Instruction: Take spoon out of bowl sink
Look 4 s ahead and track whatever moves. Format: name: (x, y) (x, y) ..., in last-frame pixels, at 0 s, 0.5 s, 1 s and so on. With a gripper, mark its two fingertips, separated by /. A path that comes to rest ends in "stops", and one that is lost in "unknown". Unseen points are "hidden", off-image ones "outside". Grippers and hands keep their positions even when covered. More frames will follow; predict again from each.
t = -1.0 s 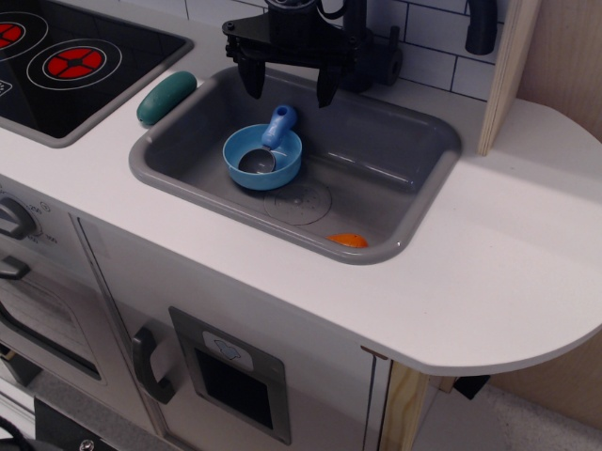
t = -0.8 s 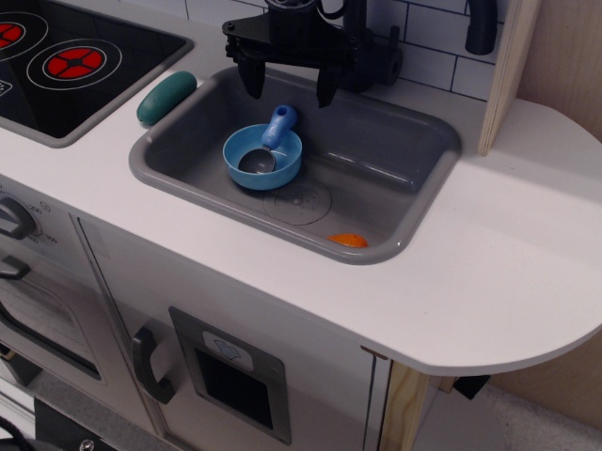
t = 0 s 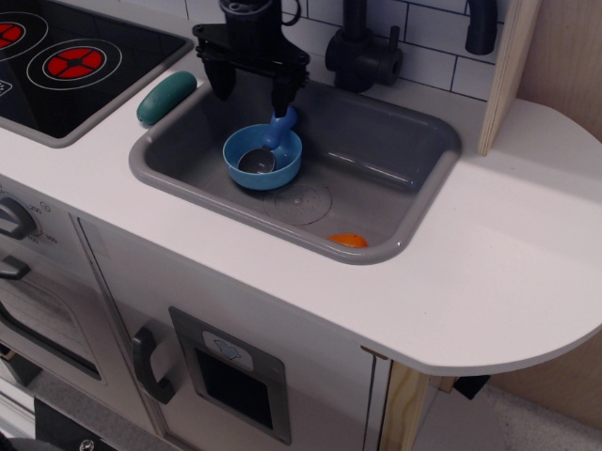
blue-handled gray spoon: (268, 142) (268, 142) (269, 141) (272, 141) (269, 126) (274, 102) (332, 149) (336, 182) (347, 197)
black robot gripper: (224, 100)/(279, 116) (246, 114)/(297, 132) (250, 125)/(301, 144) (264, 128)/(299, 140) (265, 112)/(294, 120) (270, 84)/(302, 92) (331, 129)/(362, 139) (337, 161)/(366, 177) (345, 173)/(384, 195)

